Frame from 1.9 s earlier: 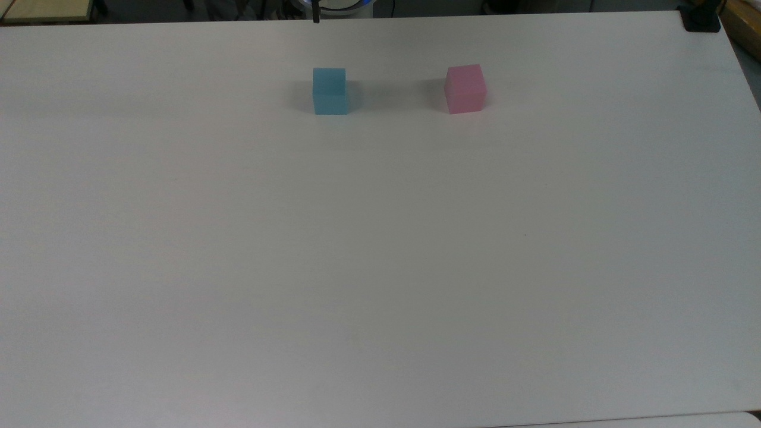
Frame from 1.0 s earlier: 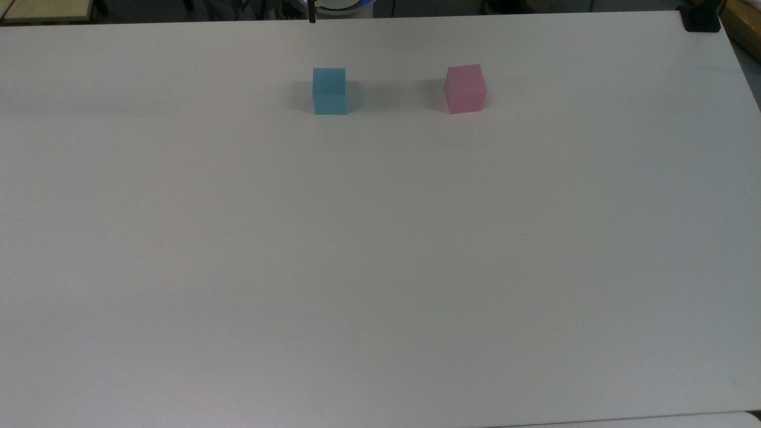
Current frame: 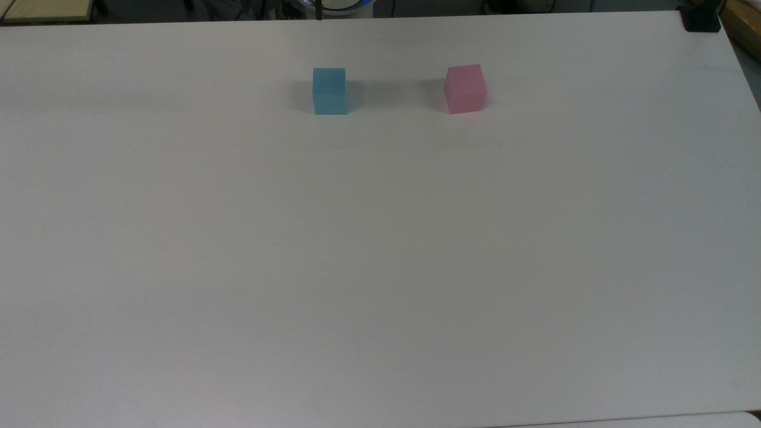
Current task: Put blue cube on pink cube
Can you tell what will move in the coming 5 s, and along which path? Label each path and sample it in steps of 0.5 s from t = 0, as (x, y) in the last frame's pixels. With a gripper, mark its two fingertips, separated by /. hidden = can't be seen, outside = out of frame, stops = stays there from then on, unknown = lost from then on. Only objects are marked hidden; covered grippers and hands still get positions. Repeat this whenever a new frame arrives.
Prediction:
blue cube: (331, 90) (331, 90) (331, 90) (331, 90) (331, 90) (331, 90) (331, 91) (331, 89) (327, 71) (319, 30) (330, 27)
gripper: outside/(300, 3) outside outside (302, 43)/(352, 44) (307, 69)/(356, 70) (310, 85)/(357, 86) (319, 95)/(353, 95) (321, 95)/(350, 96) (313, 69)/(345, 70) (295, 20)/(331, 21) (309, 21)/(346, 20)

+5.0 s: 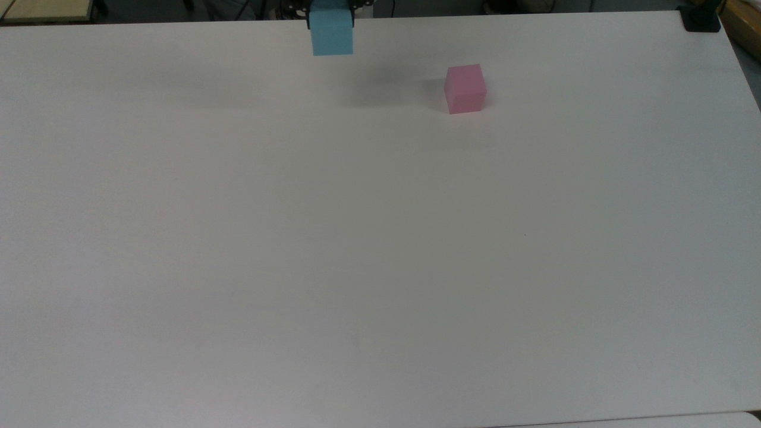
blue cube: (331, 27) (398, 21) (439, 10) (455, 26) (462, 53) (466, 64) (470, 63) stops
gripper: (309, 21)/(346, 20) (374, 16)/(410, 13) (417, 8)/(453, 6) (437, 31)/(471, 30) (448, 60)/(480, 58) (451, 71)/(483, 70) (458, 70)/(490, 67) (461, 74)/(493, 71) (454, 71)/(504, 66) (452, 65)/(502, 60) (446, 18)/(500, 15)

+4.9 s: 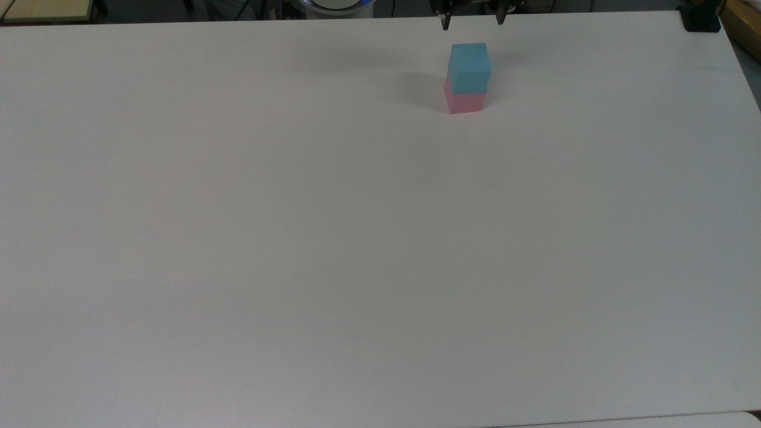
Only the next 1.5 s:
gripper: (447, 25)/(501, 22) outside (291, 2)/(358, 3) (257, 40)/(323, 44)

